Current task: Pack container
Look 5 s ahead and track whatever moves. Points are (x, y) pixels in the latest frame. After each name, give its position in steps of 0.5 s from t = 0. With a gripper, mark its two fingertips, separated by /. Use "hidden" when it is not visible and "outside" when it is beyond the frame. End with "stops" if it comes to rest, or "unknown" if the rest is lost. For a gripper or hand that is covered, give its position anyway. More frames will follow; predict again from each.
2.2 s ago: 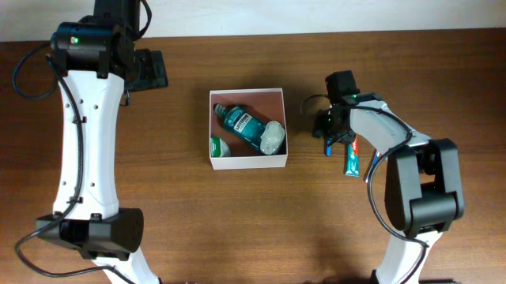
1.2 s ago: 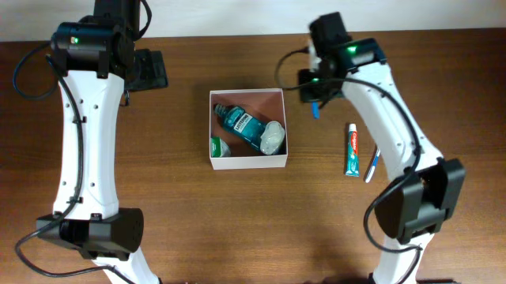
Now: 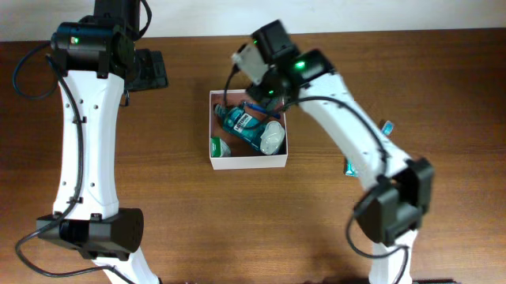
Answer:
teal and red toothpaste tube: (352, 149) (352, 149) (349, 149) (347, 132) (321, 75) hidden (255, 107) stops
blue and white toothbrush: (379, 151) (379, 151) (379, 151) (379, 151) (379, 151) (379, 151) (379, 151) (379, 151) (379, 151) (379, 151) (376, 135)
robot's right gripper: (256, 95)/(268, 81) (343, 102)/(361, 104) (341, 146)/(353, 149) (346, 144)/(347, 144) (276, 68)/(277, 68) (245, 106)/(249, 96) (264, 90)/(292, 66) (367, 103)/(392, 110) (366, 149)/(381, 157) (370, 157)/(377, 160) (376, 161)/(376, 161)

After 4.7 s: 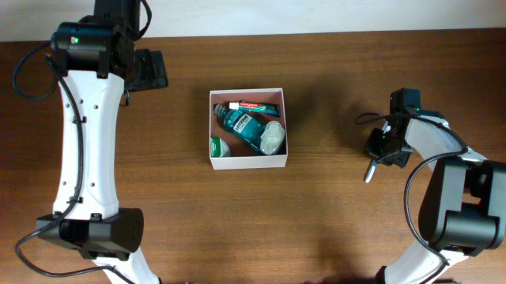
blue and white toothbrush: (379, 151) (375, 124) (361, 122) (347, 130) (347, 130) (349, 133) (284, 80) (267, 96) (251, 112) (246, 117) (246, 116)
robot's right gripper: (374, 158)/(376, 159) (377, 147)/(377, 148) (315, 96)/(316, 96) (349, 111)/(372, 115) (344, 133)/(355, 136) (348, 135)/(348, 135) (281, 81)/(281, 81) (257, 92)/(257, 92) (252, 107)/(266, 83) (301, 87)/(342, 63) (328, 112)/(373, 90)

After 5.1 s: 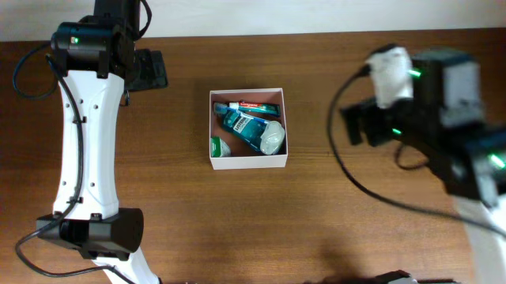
robot's left gripper: (106, 85)/(154, 78) (106, 85)/(154, 78) (106, 85)/(154, 78) (106, 85)/(154, 78) (106, 85)/(154, 78) (106, 85)/(154, 78) (101, 70)/(150, 60) (80, 111)/(129, 93) (105, 189)/(145, 171) (110, 202)/(148, 186) (108, 201)/(147, 184)
robot's right gripper: (345, 111)/(393, 91) (411, 151)/(478, 139) (362, 175)/(408, 166) (349, 190)/(390, 182) stops

